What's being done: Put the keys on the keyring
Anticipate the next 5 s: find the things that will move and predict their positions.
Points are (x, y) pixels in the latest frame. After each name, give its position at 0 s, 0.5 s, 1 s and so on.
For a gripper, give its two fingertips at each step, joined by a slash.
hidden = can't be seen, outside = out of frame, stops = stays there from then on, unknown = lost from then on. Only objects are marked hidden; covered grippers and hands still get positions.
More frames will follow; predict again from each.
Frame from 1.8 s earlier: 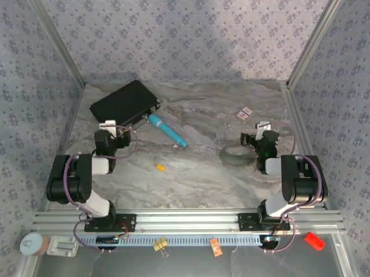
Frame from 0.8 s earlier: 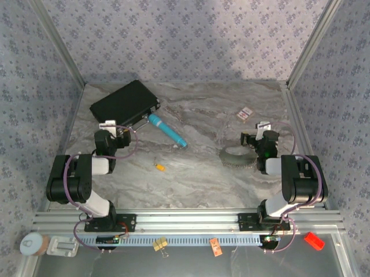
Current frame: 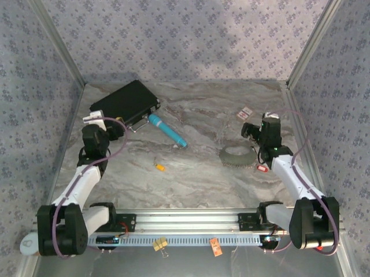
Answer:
metal keyring plate: (238, 155) (238, 155) (238, 155) (238, 155) (228, 154) (222, 154) (221, 154) (221, 154) (220, 154) (217, 153) (207, 151)
key with red tag: (261, 168) (261, 168) (261, 168) (261, 168) (254, 164) (250, 162) hidden hidden hidden hidden (219, 141)
robot's left gripper: (98, 124)/(118, 119) (144, 137)/(164, 140) (170, 148)/(188, 153) (169, 147)/(187, 152) (168, 146)/(187, 151) (168, 146)/(187, 150) (168, 146)/(187, 150) (168, 146)/(187, 150) (167, 146)/(186, 151) (167, 147)/(186, 151) (169, 137)/(186, 146)
robot's right gripper: (248, 126)/(267, 132) (244, 145)/(261, 156) (245, 143)/(261, 154) (241, 145)/(258, 154) (230, 149)/(248, 155) (234, 145)/(249, 152) (242, 160)/(246, 165) (238, 158)/(241, 163) (239, 159)/(240, 161) (237, 153)/(238, 154) (221, 140)/(221, 140)

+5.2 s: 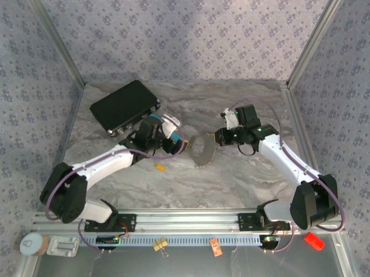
metal keyring plate: (202, 150) (195, 154) (195, 156) (197, 158) (198, 147) (198, 132) (200, 130) (200, 130) (200, 131) (202, 131) (203, 131)
key with red tag: (219, 141) (214, 148) hidden (202, 154) (201, 147) (202, 135) stops
robot's left gripper: (172, 130)/(186, 142) (182, 148)/(185, 155) (188, 155)/(188, 155) (189, 159)/(189, 159) (193, 149)/(193, 149) (194, 137)/(194, 138) (195, 136)/(195, 136) (195, 137)/(195, 137) (195, 138)/(195, 138) (195, 136)/(195, 136) (191, 134)/(191, 134)
robot's right gripper: (215, 138)/(215, 138) (204, 141)/(204, 141) (200, 144)/(202, 143) (211, 149)/(219, 141) (220, 140)/(224, 140) (220, 144)/(224, 144) (212, 143)/(217, 144) (210, 138)/(215, 138) (207, 142)/(213, 141) (201, 148)/(206, 146) (215, 151)/(220, 148)

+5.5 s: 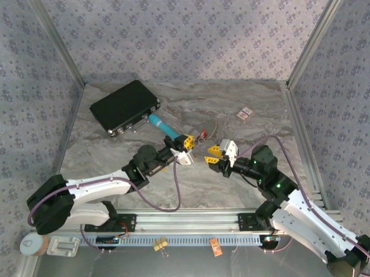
metal keyring plate: (205, 130) (206, 131) (207, 132) (208, 133) (208, 133) (208, 133) (208, 133) (206, 133) (203, 135) (202, 141) (202, 151)
robot's left gripper: (194, 137)/(194, 137) (196, 138)/(196, 138) (196, 139)/(196, 139) (196, 139)/(197, 139) (196, 140)/(197, 140) (196, 139)/(197, 140) (196, 140)/(197, 140) (196, 140)/(196, 140) (193, 143)/(193, 143) (193, 145)/(194, 146) (191, 149)/(195, 158)
robot's right gripper: (205, 158)/(208, 151) (207, 153)/(210, 147) (208, 152)/(212, 145) (209, 151)/(213, 144) (209, 152)/(213, 144) (210, 150)/(213, 144) (211, 147)/(212, 145) (211, 145)/(211, 145) (209, 143)/(209, 143) (207, 141)/(207, 141) (210, 140)/(210, 140)

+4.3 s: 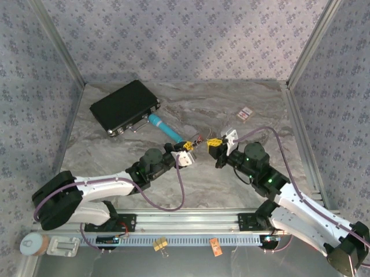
metal keyring plate: (201, 137) (202, 147) (204, 157) (199, 168) (195, 173) stops
key with red tag: (199, 140) hidden (199, 164) (198, 168) (195, 173) (193, 177) (192, 180) stops
robot's left gripper: (192, 144)/(192, 144) (194, 147)/(197, 153) (182, 152)/(187, 160) (180, 145)/(183, 151) (190, 156)/(192, 161) (192, 166)/(193, 169) stops
robot's right gripper: (207, 142)/(208, 142) (208, 140)/(208, 140) (210, 145)/(210, 145) (202, 159)/(202, 159) (199, 164)/(199, 164) (195, 169)/(195, 168) (194, 169)/(194, 169) (193, 170)/(194, 169) (193, 170)/(193, 170) (195, 173)/(198, 165) (197, 172)/(199, 166)

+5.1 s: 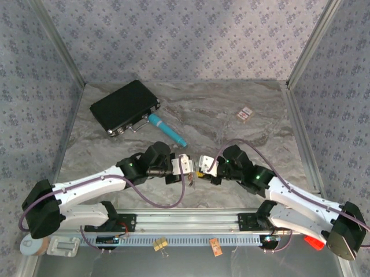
metal keyring plate: (194, 174) (194, 173) (193, 173) (190, 172) (189, 173) (189, 174) (188, 175) (187, 178) stops
key with red tag: (191, 180) (191, 181) (191, 182) (191, 181) (189, 183) (188, 185) (187, 183) (187, 180) (189, 181) (191, 182) (183, 183)
robot's left gripper: (190, 169)/(190, 169) (190, 170)/(190, 170) (189, 172)/(189, 172) (181, 173)/(182, 178) (185, 168)/(186, 173) (186, 170)/(187, 174) (186, 173)/(186, 173) stops
robot's right gripper: (196, 172)/(198, 166) (193, 170)/(193, 169) (192, 171)/(192, 171) (193, 171)/(193, 171) (192, 171)/(192, 171) (190, 172)/(190, 172) (191, 174)/(192, 169) (191, 175)/(191, 170) (191, 175)/(192, 169) (193, 174)/(194, 169) (189, 175)/(189, 170)

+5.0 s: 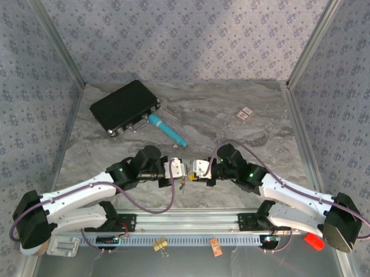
metal keyring plate: (184, 178) (187, 177) (185, 177) (185, 178) (185, 179) (184, 178) (184, 177) (183, 178) (177, 172) (157, 157) (138, 147)
robot's left gripper: (185, 172)/(185, 172) (184, 174)/(184, 174) (182, 172)/(183, 175) (183, 173)/(183, 174) (183, 174)/(183, 174) (183, 174)/(183, 174) (183, 174)/(183, 175) (183, 173)/(183, 173) (177, 166)/(177, 166) (151, 143)/(151, 143) (123, 141)/(123, 141)
robot's right gripper: (189, 175)/(189, 170) (187, 174)/(187, 174) (185, 173)/(185, 173) (184, 174)/(184, 174) (187, 175)/(187, 172) (186, 174)/(186, 174) (185, 175)/(185, 175) (184, 175)/(185, 171) (194, 165)/(196, 158) (193, 156)/(197, 150) (167, 160)/(170, 157)

